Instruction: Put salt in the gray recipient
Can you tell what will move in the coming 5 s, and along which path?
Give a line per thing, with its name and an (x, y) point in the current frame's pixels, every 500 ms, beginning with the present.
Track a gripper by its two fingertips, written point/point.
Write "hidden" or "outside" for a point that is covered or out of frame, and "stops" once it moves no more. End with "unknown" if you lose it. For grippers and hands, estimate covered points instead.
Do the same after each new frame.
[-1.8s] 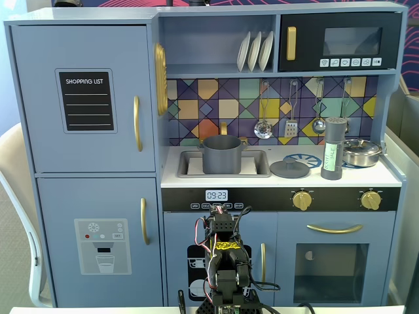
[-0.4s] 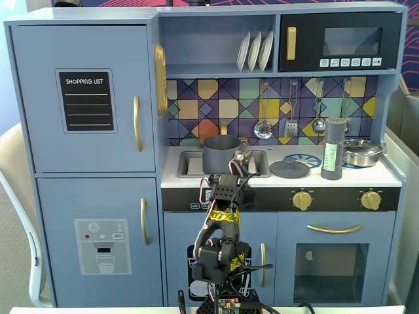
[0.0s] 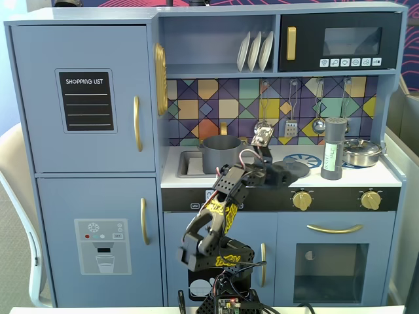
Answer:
gray salt shaker with green label: (333, 148) (333, 148) (333, 148) (333, 148) (333, 148) (334, 148) (335, 148) (317, 134) (285, 113) (254, 104) (224, 104)
black robot gripper: (288, 175)/(298, 177) (305, 148)/(319, 150) (314, 153)/(333, 154) (320, 150)/(340, 151) (326, 147)/(348, 148) (327, 144)/(351, 144) (328, 144)/(351, 144) (309, 131)/(331, 132) (277, 112)/(297, 114) (248, 106)/(264, 102) (222, 111)/(231, 95)

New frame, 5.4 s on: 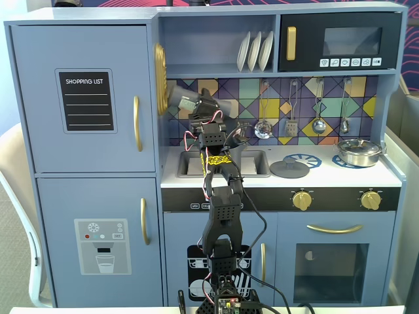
gray salt shaker with green label: (200, 103) (201, 105) (202, 107) (202, 108) (203, 106) (203, 104) (209, 111) (210, 116) (228, 112) (266, 111) (300, 114)
black robot gripper: (201, 114)/(205, 90) (199, 115)/(207, 93) (197, 115)/(209, 96) (196, 115)/(211, 98) (195, 113)/(211, 95) (195, 111)/(211, 92) (201, 118)/(217, 99) (202, 122)/(218, 106) (220, 116)/(237, 106) (258, 112)/(276, 110) (292, 113)/(312, 117)

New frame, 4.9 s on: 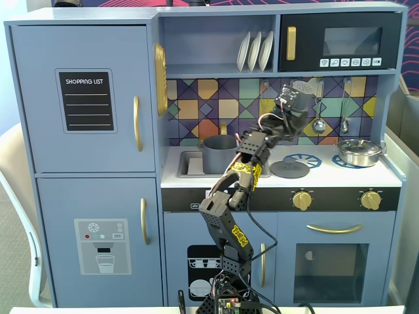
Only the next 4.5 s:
gray salt shaker with green label: (296, 110) (318, 133) (326, 141) (330, 146) (333, 150) stops
black robot gripper: (288, 109)/(308, 114) (310, 128)/(331, 130) (319, 137)/(341, 139) (324, 143)/(346, 146) (323, 152)/(344, 155) (295, 167)/(311, 170) (266, 183)/(278, 186) (223, 209)/(231, 210) (214, 219)/(221, 219) (214, 222)/(220, 222)

